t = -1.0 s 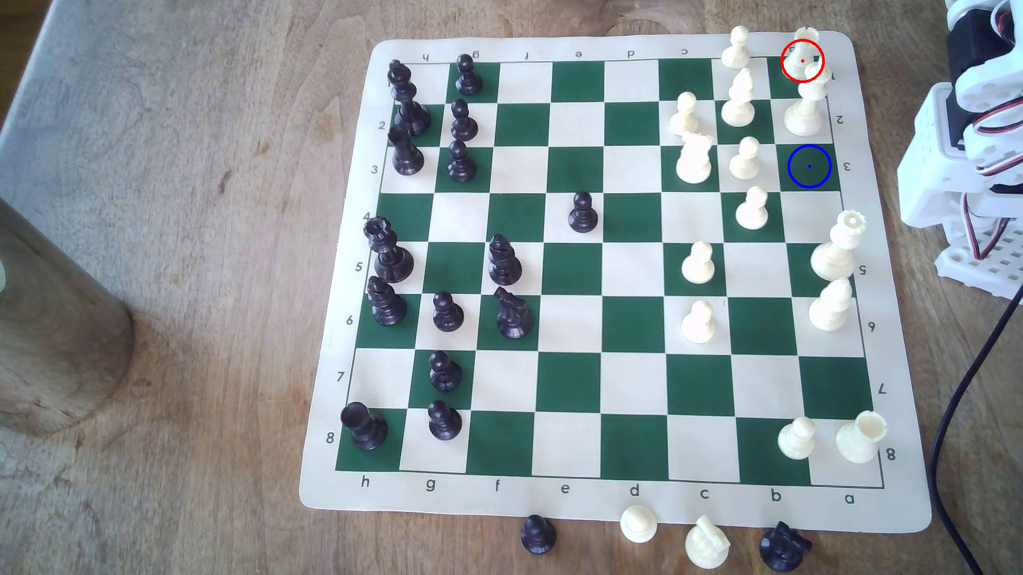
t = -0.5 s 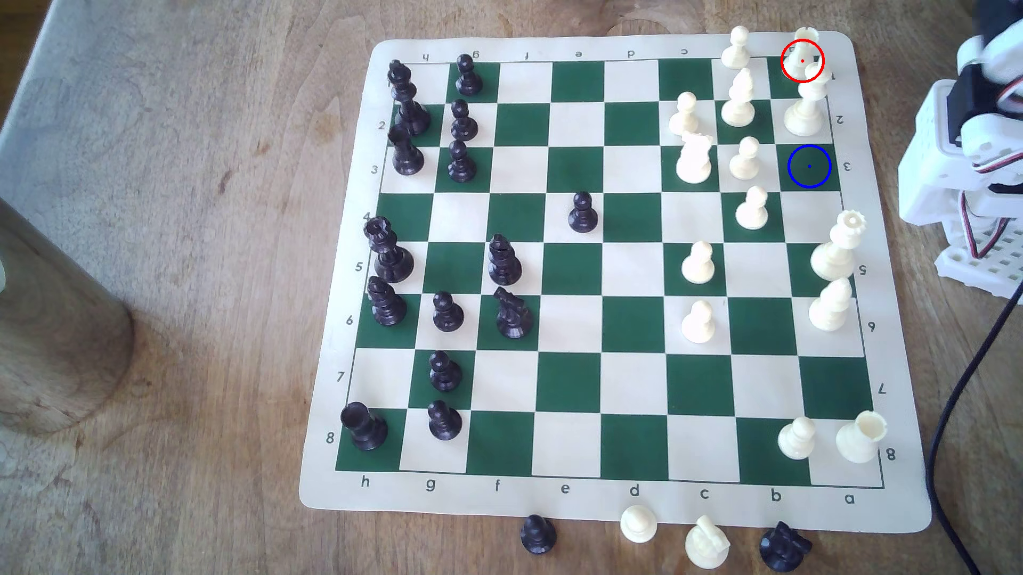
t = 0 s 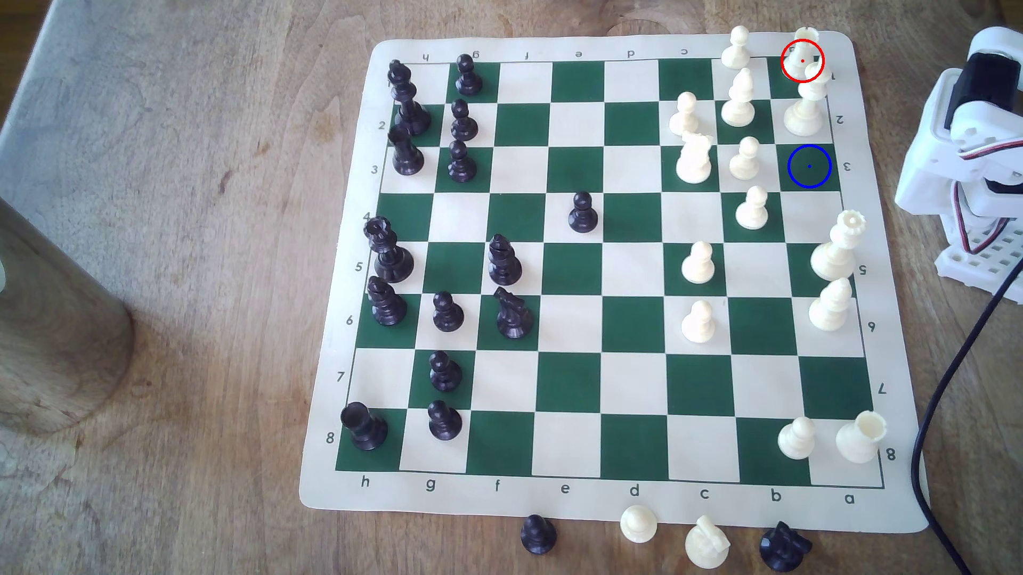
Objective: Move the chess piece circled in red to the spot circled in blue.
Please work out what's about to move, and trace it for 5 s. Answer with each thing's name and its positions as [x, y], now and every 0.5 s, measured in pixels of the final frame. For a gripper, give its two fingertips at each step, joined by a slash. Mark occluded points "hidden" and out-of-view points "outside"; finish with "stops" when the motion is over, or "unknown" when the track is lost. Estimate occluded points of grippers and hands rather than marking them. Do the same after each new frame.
white rook: [802, 56] [802, 56] [802, 56] [802, 56] [802, 56] [802, 56] [802, 56] [802, 56] [800, 23] [817, 41] [826, 116]
gripper: outside outside outside [828, 9]/outside [806, 10]/[838, 0] [803, 39]/[836, 28] [795, 45]/[823, 35] [787, 56]/[799, 51] [787, 19]/[799, 15] [821, 35]/[832, 28] [840, 123]/[848, 113]

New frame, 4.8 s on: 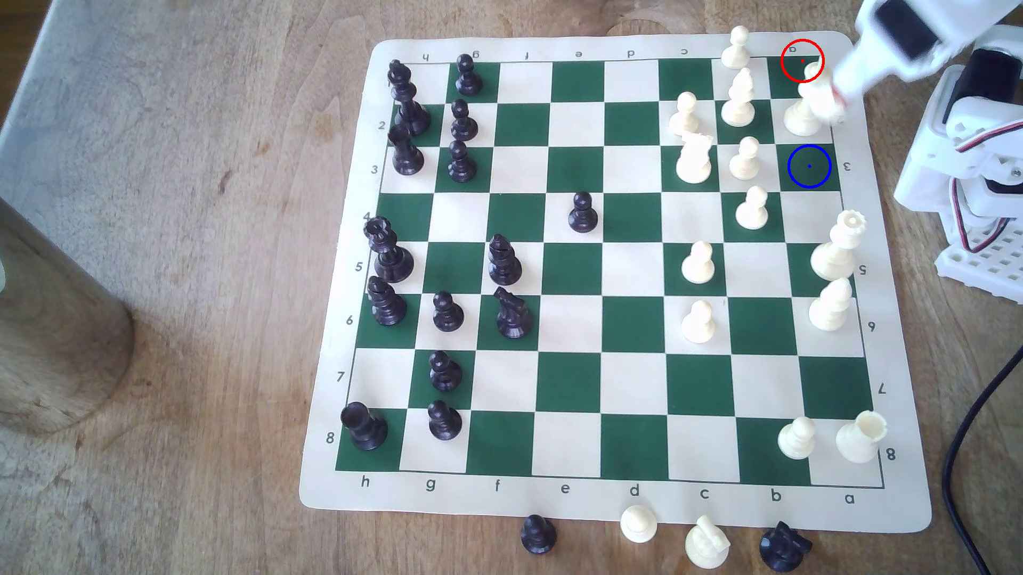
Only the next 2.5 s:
white rook: [826, 99] [826, 142] [814, 145] [813, 150] stops
gripper: [839, 103]/[848, 94] [825, 144]/[833, 134] [800, 143]/[808, 134] [803, 151]/[811, 142] [808, 155]/[828, 133] [847, 147]/[877, 111]

